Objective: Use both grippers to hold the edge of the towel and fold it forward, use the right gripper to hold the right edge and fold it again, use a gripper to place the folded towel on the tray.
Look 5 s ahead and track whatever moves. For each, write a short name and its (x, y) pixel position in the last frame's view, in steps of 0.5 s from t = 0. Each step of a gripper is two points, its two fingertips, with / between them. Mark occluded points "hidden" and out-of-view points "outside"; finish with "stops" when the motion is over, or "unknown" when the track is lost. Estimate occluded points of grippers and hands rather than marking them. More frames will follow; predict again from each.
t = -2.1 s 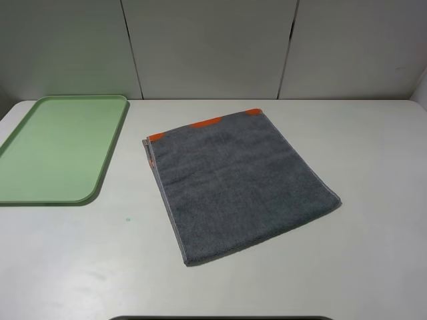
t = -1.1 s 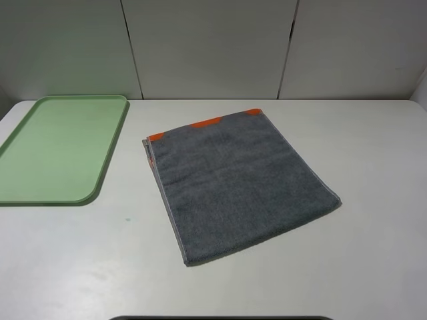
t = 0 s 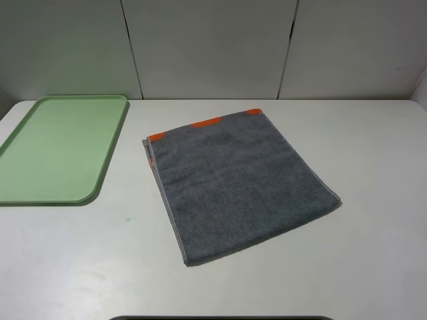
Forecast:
left gripper: outside outside outside outside (45, 160)/(17, 139) (87, 189)/(60, 162) (142, 227)/(116, 193) (184, 256)/(159, 216) (193, 260)/(168, 219) (197, 267)/(175, 227) (199, 289)/(182, 248)
right gripper: outside outside outside (392, 135)/(426, 143) (362, 150)/(414, 154) (343, 152)/(398, 168) (332, 149)/(382, 181) (321, 152)/(368, 195) (311, 170)/(357, 211) (306, 177)/(347, 216) (305, 189)/(344, 228)

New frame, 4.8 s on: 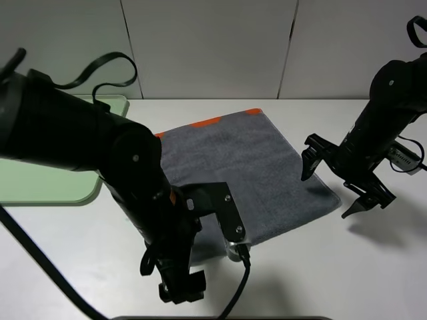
grey towel with orange pattern: (237, 181) (237, 181) (237, 181) (237, 183) (237, 185) (238, 189) (239, 193) (239, 193) (238, 193) (238, 190) (238, 189)
left gripper: (198, 286)/(181, 245) (199, 293)/(183, 252) (199, 294)/(184, 253) (199, 290)/(186, 255) (198, 285)/(188, 257) (197, 277)/(190, 263) (195, 272)/(192, 268) (194, 272)/(192, 269) (194, 270)/(192, 266) (203, 256)/(201, 253) (205, 255)/(203, 251)
right gripper: (302, 179)/(342, 217) (309, 207)/(348, 246) (308, 207)/(348, 247) (309, 208)/(347, 246) (311, 210)/(347, 246) (313, 213)/(343, 242) (318, 217)/(331, 229) (319, 217)/(323, 222) (320, 214)/(323, 218) (320, 212)/(324, 216) (320, 210)/(324, 214)

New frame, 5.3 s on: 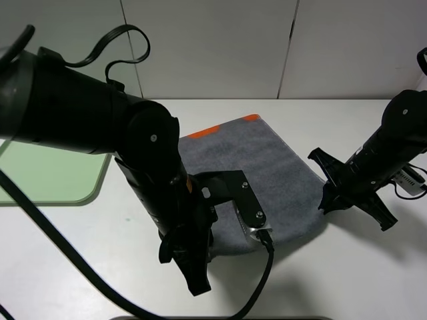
grey towel with orange pattern: (238, 189) (237, 184) (236, 180) (233, 176) (229, 172) (228, 171) (226, 169) (223, 169) (219, 164) (214, 160) (210, 160)
left gripper: (205, 255)/(203, 251) (213, 235)/(211, 232) (212, 229)/(210, 226) (209, 221)/(207, 218) (206, 213)/(204, 209) (204, 204)/(202, 201) (201, 197)/(199, 193) (190, 184)/(188, 181) (171, 164)/(169, 161) (154, 146)/(152, 143) (144, 140)/(142, 136)
right gripper: (320, 209)/(324, 213) (317, 197)/(321, 201) (316, 179)/(320, 183) (317, 154)/(321, 158) (318, 133)/(322, 137) (317, 129)/(321, 132) (304, 124)/(309, 127) (278, 116)/(283, 118) (265, 105)/(270, 107) (257, 103)/(262, 105) (252, 109)/(256, 111)

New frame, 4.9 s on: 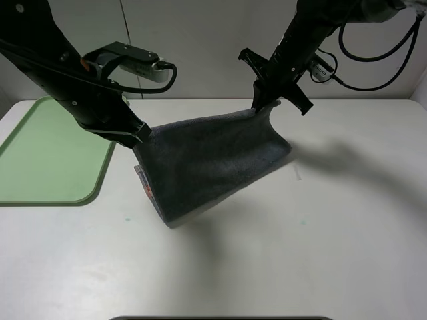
left gripper: (143, 138)/(141, 135) (147, 148)/(145, 145) (142, 143)/(140, 139) (139, 141)/(137, 138) (140, 143)/(134, 137) (146, 154)/(118, 136) (147, 158)/(114, 136) (136, 146)/(95, 130) (105, 125)/(61, 111) outside outside
right gripper: (252, 109)/(257, 111) (250, 105)/(254, 108) (245, 107)/(250, 109) (241, 103)/(245, 105) (236, 99)/(243, 105) (219, 82)/(243, 109) (217, 82)/(249, 113) (242, 81)/(286, 99) (262, 84)/(312, 90) (266, 87)/(316, 87) (260, 88)/(309, 89)

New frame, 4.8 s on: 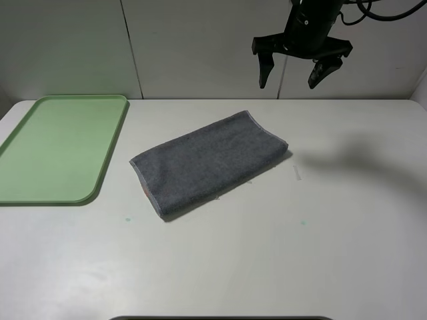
right gripper: (262, 88)/(311, 88) (258, 89)/(307, 89) (258, 89)/(306, 89) (258, 89)/(306, 89) (258, 89)/(306, 89) (257, 96)/(303, 93) (255, 111)/(295, 103) (253, 125)/(287, 112) (252, 136)/(282, 120) (254, 142)/(282, 127) (259, 144)/(277, 133)

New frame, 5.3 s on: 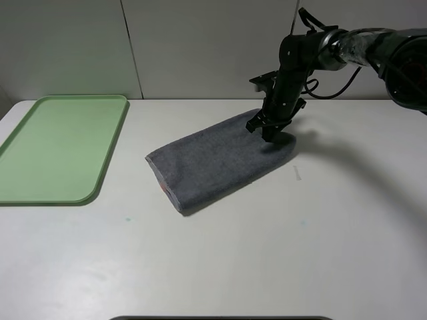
grey towel with orange pattern: (220, 158) (226, 156) (245, 147) (270, 135) (291, 123) (283, 128) (273, 136) (264, 143) (258, 148) stops
right gripper: (266, 141)/(270, 137) (273, 139)/(276, 136) (288, 122)/(292, 118) (308, 104)/(312, 101) (324, 89)/(327, 86) (304, 98)/(307, 95) (279, 111)/(282, 107) (263, 122)/(266, 119) (249, 132)/(264, 124) (237, 136)/(273, 121) (236, 133)/(274, 117)

